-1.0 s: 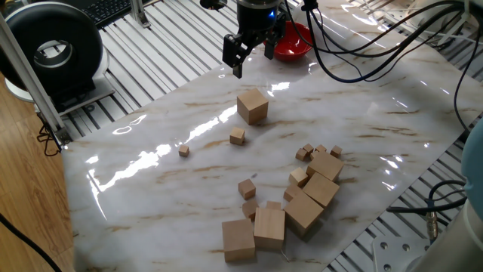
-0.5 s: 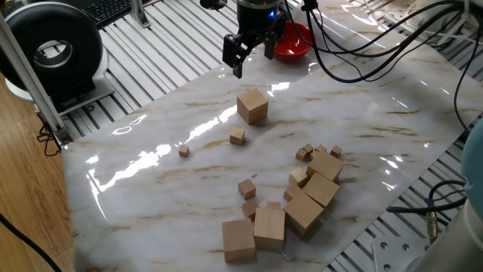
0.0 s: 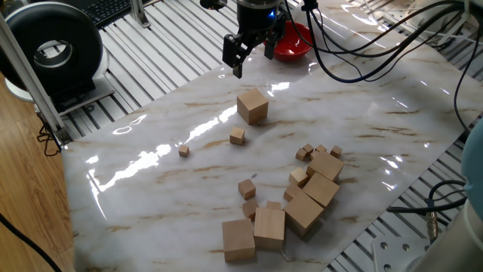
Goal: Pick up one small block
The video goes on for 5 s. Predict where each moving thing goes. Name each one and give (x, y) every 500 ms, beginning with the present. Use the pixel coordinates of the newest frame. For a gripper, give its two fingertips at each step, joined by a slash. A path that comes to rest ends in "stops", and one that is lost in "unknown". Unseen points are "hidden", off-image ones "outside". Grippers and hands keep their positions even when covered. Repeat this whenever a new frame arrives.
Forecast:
gripper: (238, 76)/(267, 60) (249, 69)/(249, 69) (245, 56)/(245, 55) (246, 64)/(246, 64) (250, 69)/(251, 69) (252, 67)/(252, 67) (252, 66)/(252, 66) (250, 63)/(250, 63) (246, 61)/(247, 60) (242, 69)/(242, 69) (226, 85)/(226, 85)

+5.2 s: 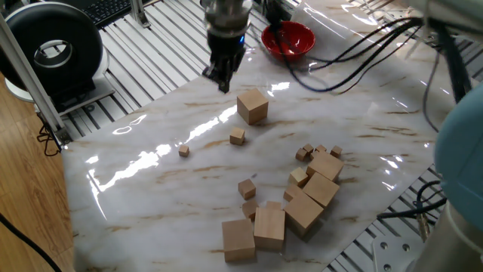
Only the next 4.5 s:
small light wooden cube: (237, 136) (237, 136) (237, 136) (237, 136) (237, 136) (237, 136) (237, 136) (238, 135) (241, 123) (248, 91)
gripper: (222, 92)/(222, 92) (221, 120)/(221, 119) (222, 136)/(233, 120) (237, 141)/(244, 120) (240, 145)/(246, 124) (237, 146)/(243, 125) (238, 145)/(243, 130) (239, 138)/(240, 138) (242, 130)/(242, 130) (250, 98)/(251, 97)

